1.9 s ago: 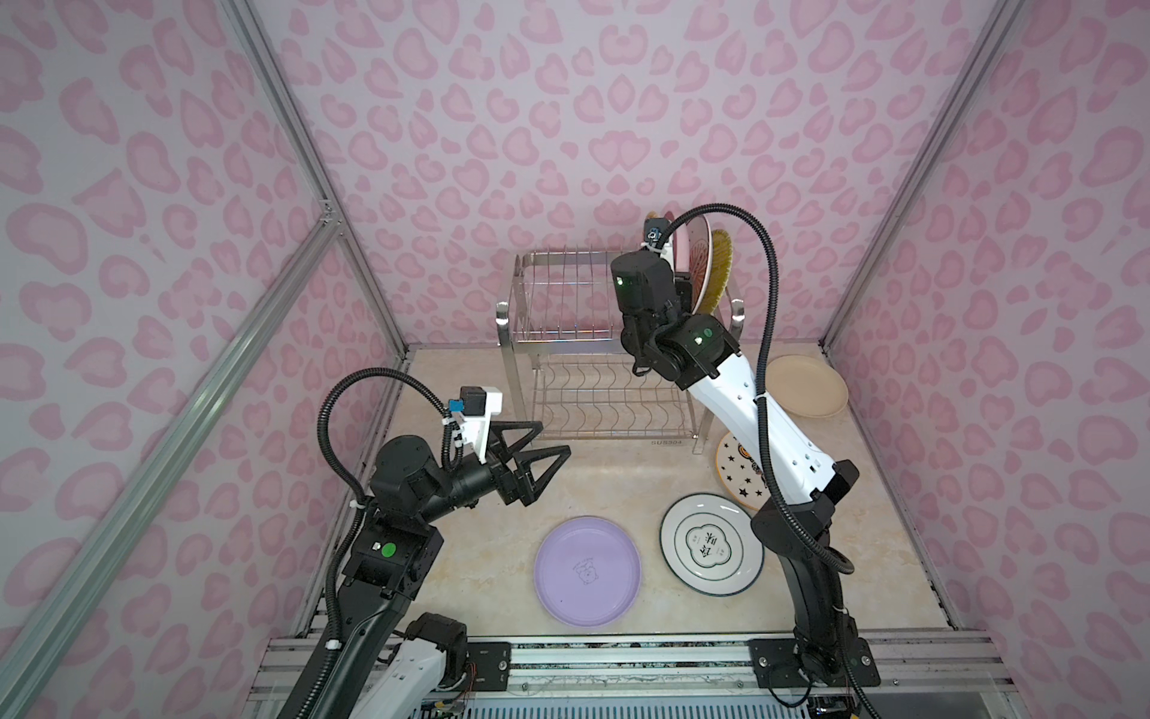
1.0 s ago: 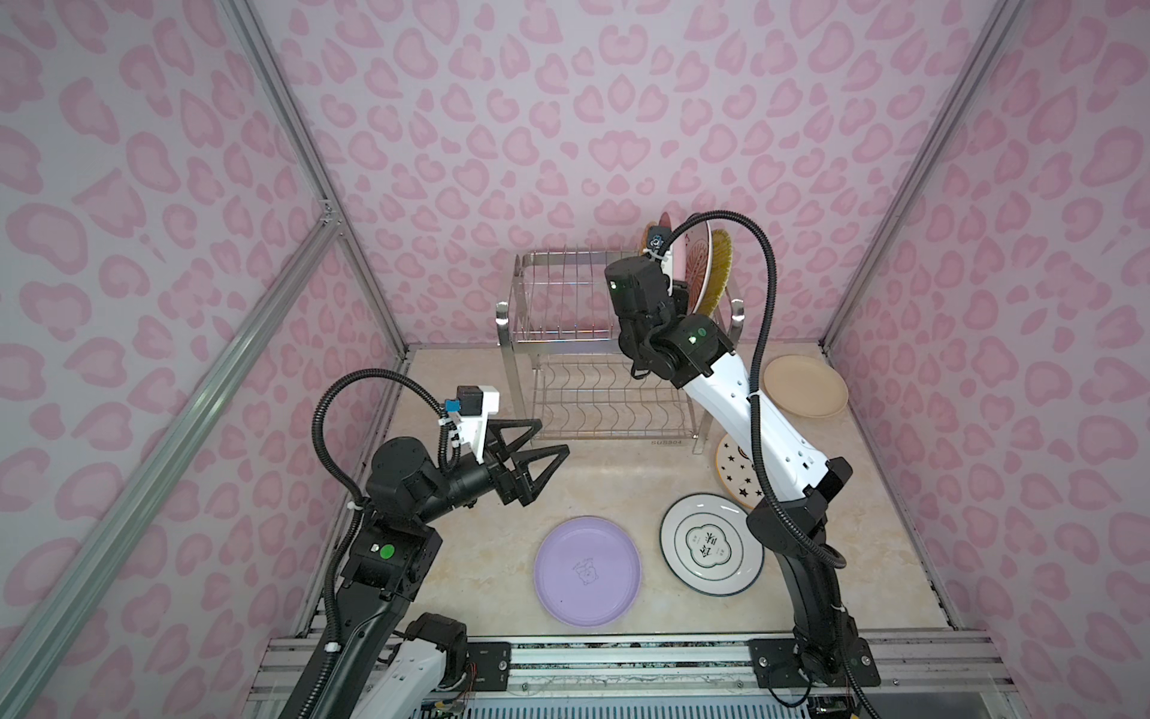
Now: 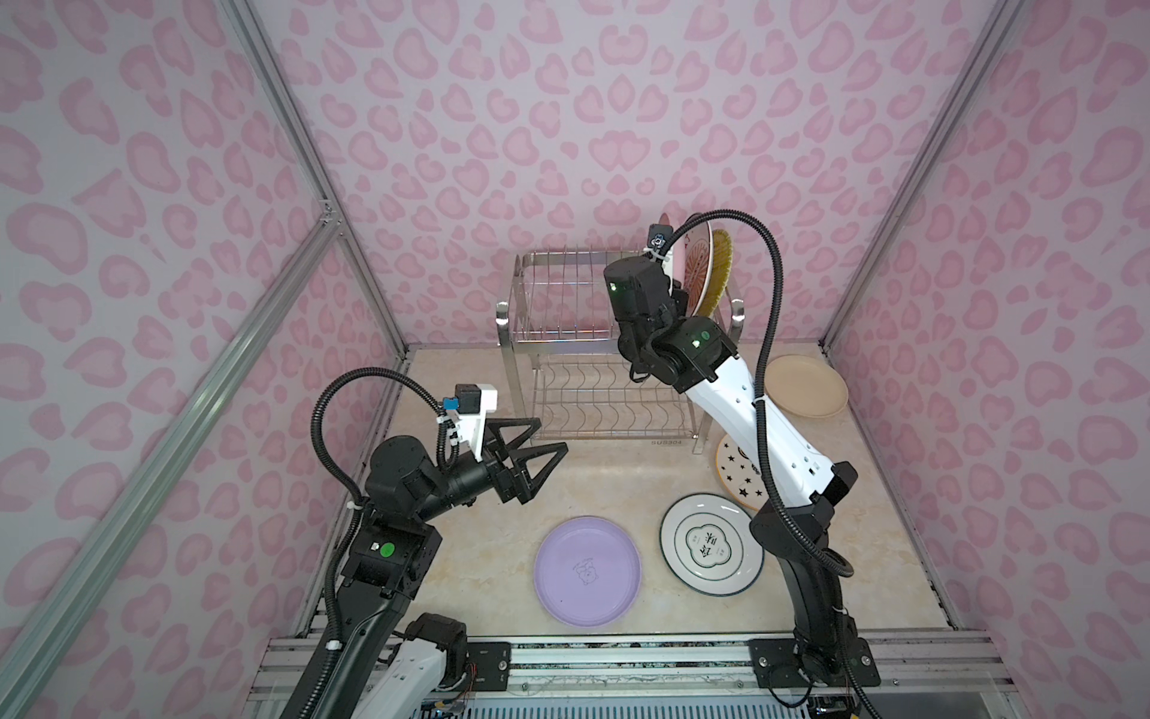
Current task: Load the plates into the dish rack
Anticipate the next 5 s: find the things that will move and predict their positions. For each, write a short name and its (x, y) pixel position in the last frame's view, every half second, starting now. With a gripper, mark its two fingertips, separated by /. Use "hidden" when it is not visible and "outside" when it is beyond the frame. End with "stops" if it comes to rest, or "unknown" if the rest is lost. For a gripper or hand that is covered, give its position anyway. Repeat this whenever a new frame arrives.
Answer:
robot's left gripper: (540, 422)/(565, 447) (540, 421)/(564, 446) (539, 421)/(564, 445) (538, 422)/(564, 443) (535, 423)/(563, 438) (516, 495)/(547, 486) (510, 557)/(542, 534) (515, 546)/(546, 526) (558, 370)/(594, 371) (613, 303)/(648, 320) (643, 293)/(671, 312)
robot's right gripper: (651, 277)/(665, 279) (639, 274)/(665, 277) (624, 270)/(667, 272) (660, 313)/(724, 307) (705, 398)/(765, 392) (682, 456)/(728, 447) (681, 469)/(723, 463) (681, 472)/(723, 467) (674, 466)/(714, 462) (676, 468)/(715, 465) (685, 466)/(723, 465)

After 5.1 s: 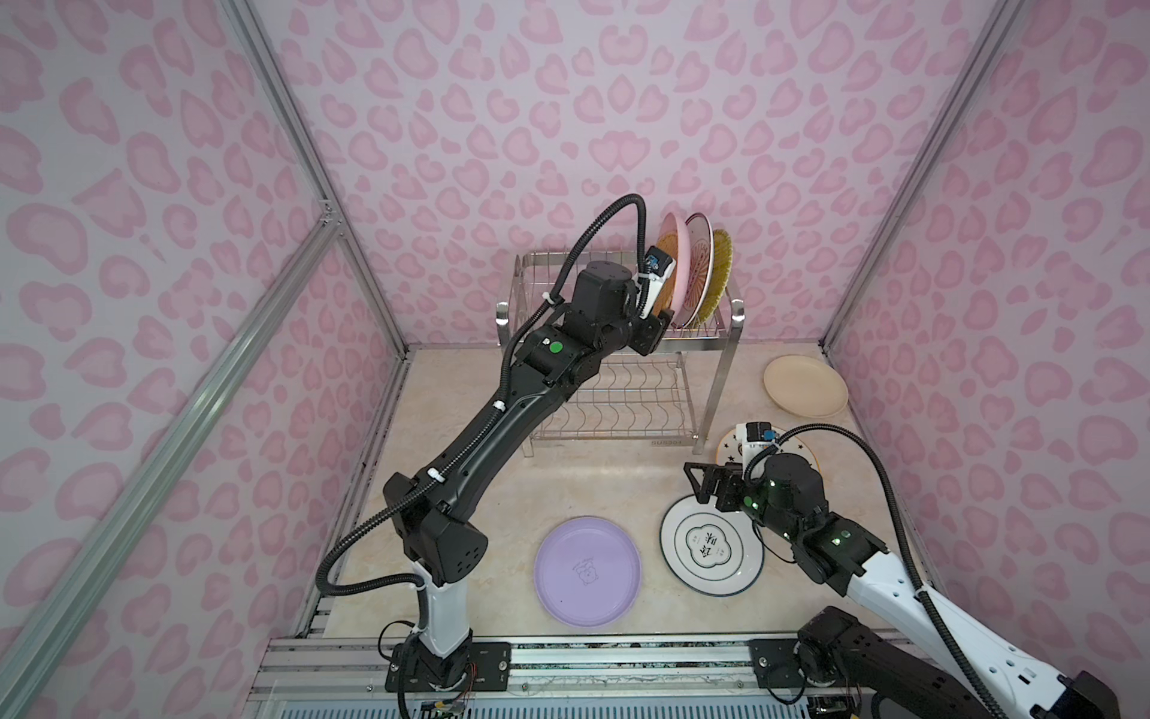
robot's right gripper: (686, 466)/(723, 466) (691, 467)/(728, 468) (688, 470)/(724, 472) (689, 469)/(725, 472) (690, 470)/(726, 473) (692, 470)/(728, 474) (695, 470)/(731, 473) (697, 470)/(732, 474) (695, 469)/(731, 474) (700, 436)/(741, 440) (690, 395)/(730, 392)

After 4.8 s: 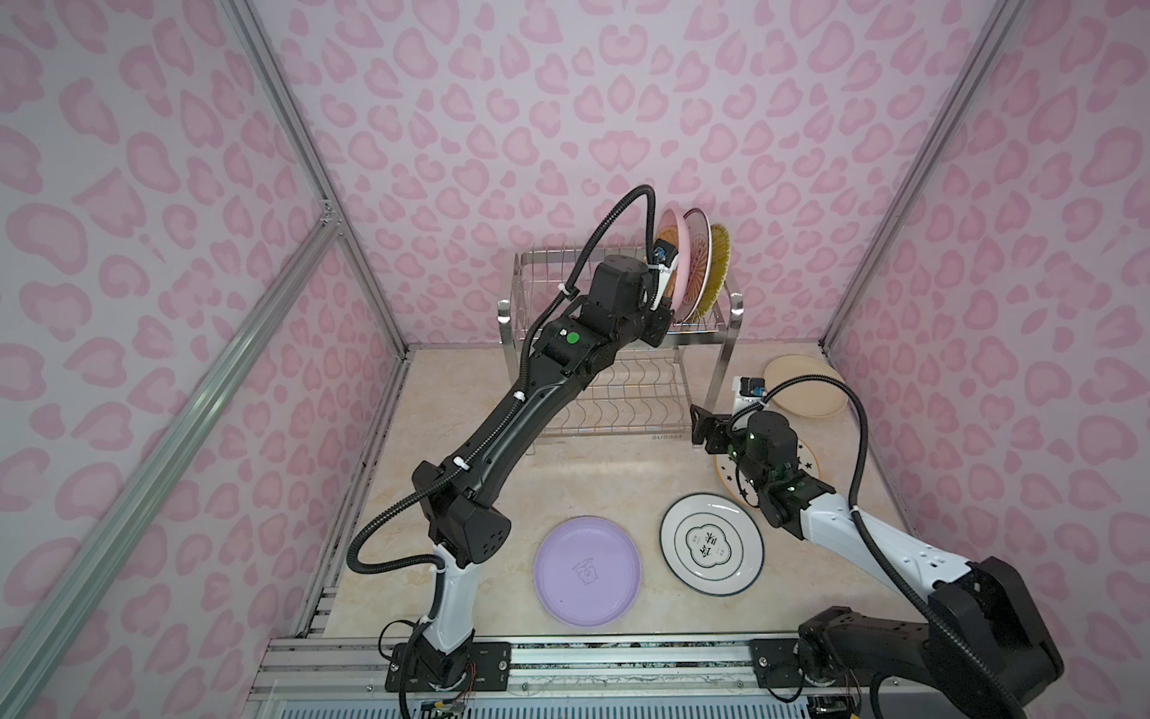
orange woven plate: (663, 275) (664, 274) (665, 272) (660, 267) (655, 263) (647, 254) (616, 239) (618, 246) (624, 260) (625, 268) (629, 271)
robot's left gripper: (657, 295)/(670, 302) (656, 294)/(670, 301) (660, 289)/(672, 295) (660, 286)/(664, 287) (656, 283)/(661, 284) (648, 274)/(652, 275) (619, 257)/(624, 258) (624, 260)/(628, 261) (628, 272)/(633, 273) stops
robot's right gripper: (693, 407)/(733, 408) (693, 382)/(721, 379) (700, 381)/(711, 379) stops

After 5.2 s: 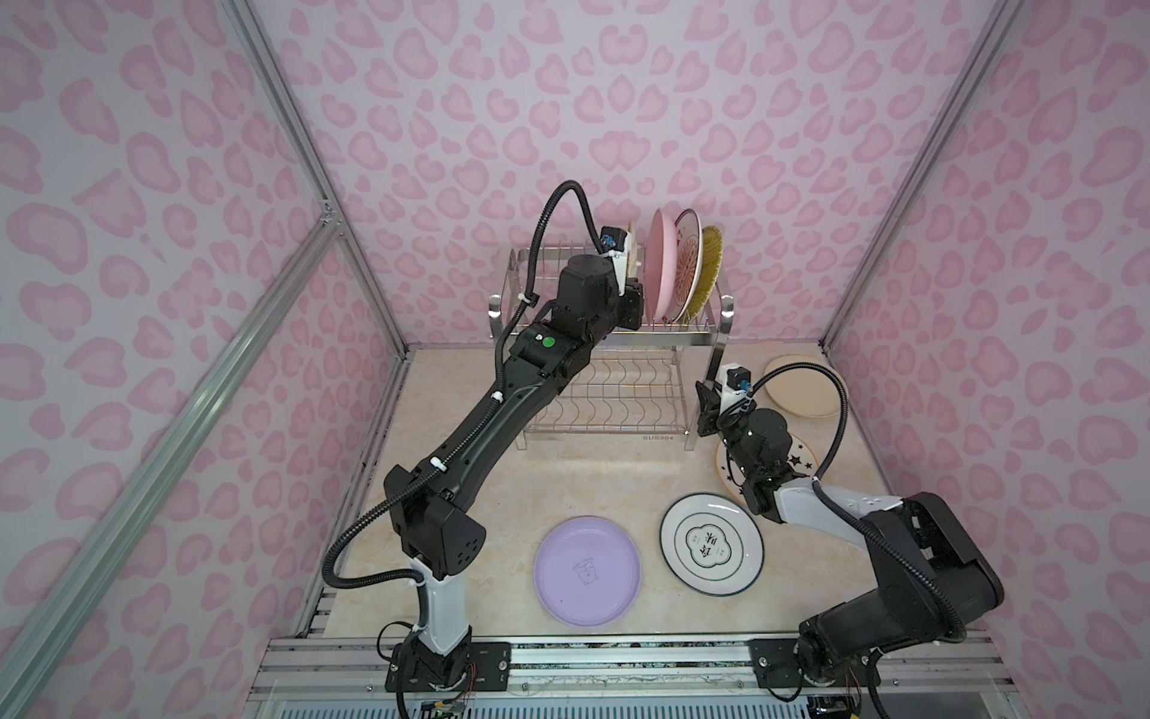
robot's left gripper: (630, 281)/(636, 282) (619, 274)/(637, 277) (596, 254)/(626, 258) (531, 324)/(568, 325) (512, 455)/(547, 450) (514, 550)/(542, 536) (523, 564)/(541, 556) (531, 560)/(543, 556) (539, 548)/(548, 545) stops
robot's right gripper: (699, 382)/(707, 381) (699, 374)/(713, 371) (699, 367)/(728, 363) (713, 370)/(751, 366) (733, 406)/(773, 404) (718, 451)/(750, 451) (712, 462)/(743, 462) stops

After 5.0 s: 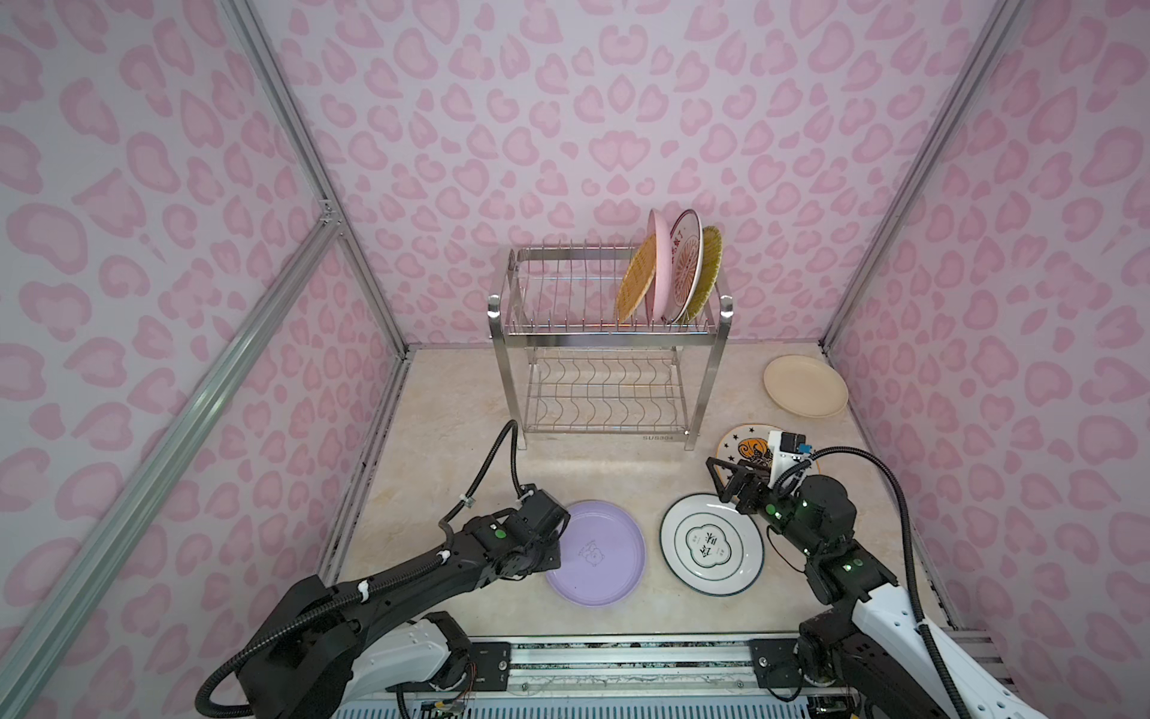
purple plate: (593, 552) (606, 504) (609, 482) (609, 477) (607, 478) (609, 472) (616, 460) (630, 388) (613, 257) (610, 234) (621, 243)
robot's left gripper: (542, 552)/(545, 552) (555, 513)/(558, 512) (557, 494)/(559, 493) (557, 491)/(559, 490) (555, 492)/(558, 491) (555, 491)/(558, 490) (540, 481)/(570, 471) (470, 472)/(513, 471) (441, 488)/(493, 487) (447, 489)/(499, 491) (449, 489)/(501, 491)
robot's right gripper: (708, 460)/(737, 463) (696, 454)/(726, 452) (667, 467)/(692, 463) (655, 470)/(670, 468) (651, 470)/(656, 470) (654, 470)/(655, 470) (666, 456)/(668, 457) (693, 392)/(695, 392) (682, 265)/(684, 265) (653, 238)/(656, 239) (663, 243)/(666, 244)

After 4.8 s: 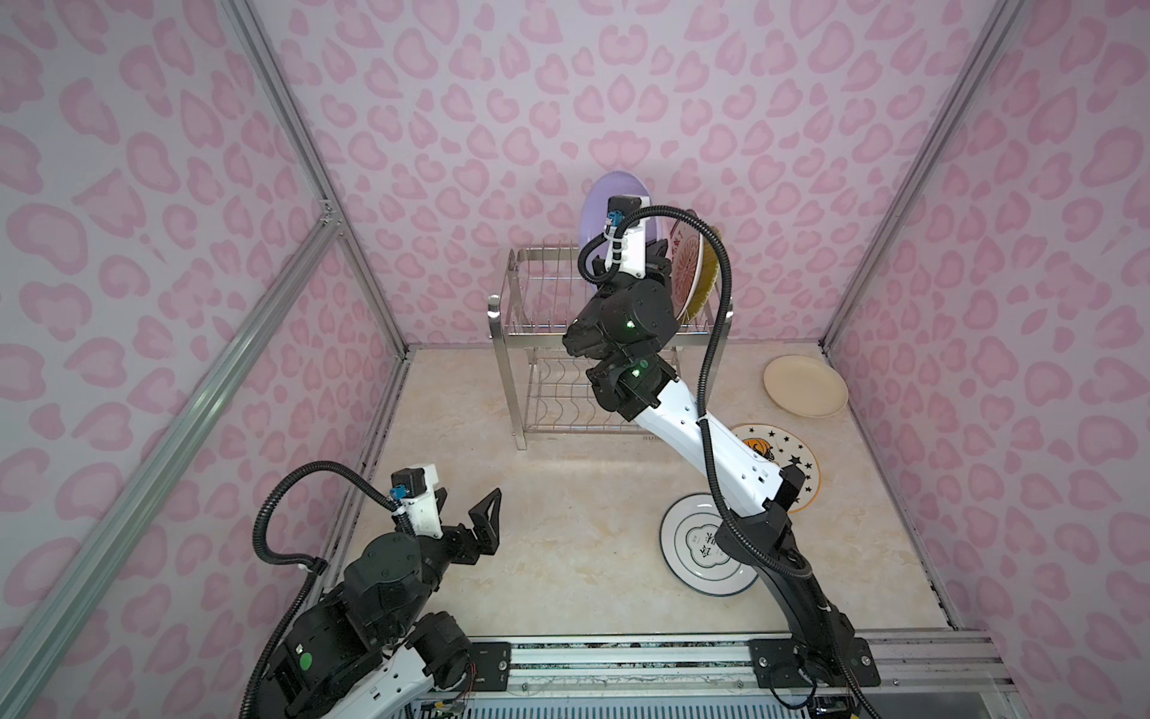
purple plate: (618, 241) (625, 246) (619, 263) (612, 280) (606, 297) (578, 296) (569, 300) (576, 299) (574, 268) (559, 216) (591, 241)
robot's left gripper: (448, 489)/(500, 491) (450, 489)/(502, 491) (453, 489)/(505, 490) (460, 458)/(509, 458) (504, 364)/(534, 355) (550, 303)/(547, 270) (553, 292)/(548, 265) (554, 282)/(553, 279) (547, 245)/(547, 242) (564, 200)/(566, 198) (597, 246)/(599, 246)
robot's right gripper: (659, 242)/(662, 243) (663, 247)/(665, 247) (653, 247)/(656, 247) (659, 244)/(662, 245) (664, 294)/(667, 294) (632, 306)/(635, 305) (622, 316)/(624, 315) (624, 324)/(627, 323) (644, 345)/(700, 326) (704, 384)/(778, 358) (713, 431)/(777, 407)

